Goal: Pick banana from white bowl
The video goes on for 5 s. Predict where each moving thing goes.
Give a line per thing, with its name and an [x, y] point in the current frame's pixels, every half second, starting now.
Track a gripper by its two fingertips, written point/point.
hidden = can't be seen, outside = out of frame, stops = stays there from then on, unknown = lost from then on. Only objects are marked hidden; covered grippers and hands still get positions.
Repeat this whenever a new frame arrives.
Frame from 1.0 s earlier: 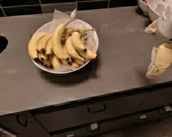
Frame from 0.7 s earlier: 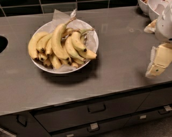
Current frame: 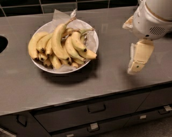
robot gripper: [130, 73]/[123, 27] [117, 69]/[114, 20] [103, 65]/[104, 14] [91, 62]/[96, 9] [82, 61]/[89, 8] [73, 60]/[81, 9] [62, 62]/[73, 17] [58, 59]/[69, 15] [54, 61]/[65, 18] [53, 61]/[64, 22] [52, 62]/[63, 26]

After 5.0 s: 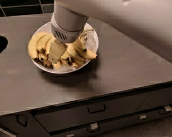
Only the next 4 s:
long yellow banana: [60, 40] [60, 40] [60, 40] [60, 40] [60, 40] [60, 40] [60, 40] [61, 37] [61, 30]
robot gripper: [52, 62]/[63, 26] [50, 62]/[61, 26] [48, 62]/[60, 26] [48, 61]/[59, 28] [48, 61]/[59, 30] [49, 61]/[59, 32] [53, 58]/[58, 38] [56, 50]/[59, 40] [56, 44]/[60, 34]

